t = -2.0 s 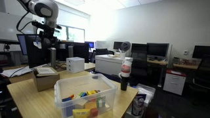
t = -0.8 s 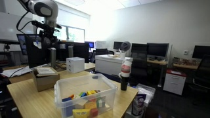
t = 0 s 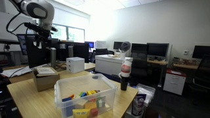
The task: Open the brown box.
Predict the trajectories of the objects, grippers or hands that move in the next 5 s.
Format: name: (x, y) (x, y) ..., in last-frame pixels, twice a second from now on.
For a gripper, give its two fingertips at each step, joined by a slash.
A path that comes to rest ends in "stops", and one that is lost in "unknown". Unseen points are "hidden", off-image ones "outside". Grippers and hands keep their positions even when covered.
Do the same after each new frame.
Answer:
gripper: (45, 51)/(38, 47) (44, 55)/(37, 51) (43, 65)/(37, 61) (39, 70)/(34, 65) (33, 72)/(30, 67) (32, 73)/(29, 67) (32, 72)/(30, 67) (31, 73)/(29, 70) (32, 73)/(32, 73) (34, 74)/(34, 74) (36, 72)/(36, 72)

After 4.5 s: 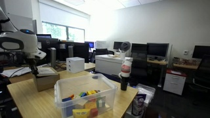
brown cardboard box: (46, 79) (47, 78) (48, 78) (48, 77) (49, 77) (50, 76) (50, 76) (50, 76) stops
gripper: (34, 74)/(34, 74) (36, 72)/(36, 72) (38, 70)/(38, 70) (42, 66)/(42, 66) (47, 61)/(47, 61) (56, 58)/(56, 58) (62, 64)/(62, 64) (60, 70)/(60, 69) (55, 68)/(55, 68) (55, 64)/(53, 63) (56, 57)/(51, 54)

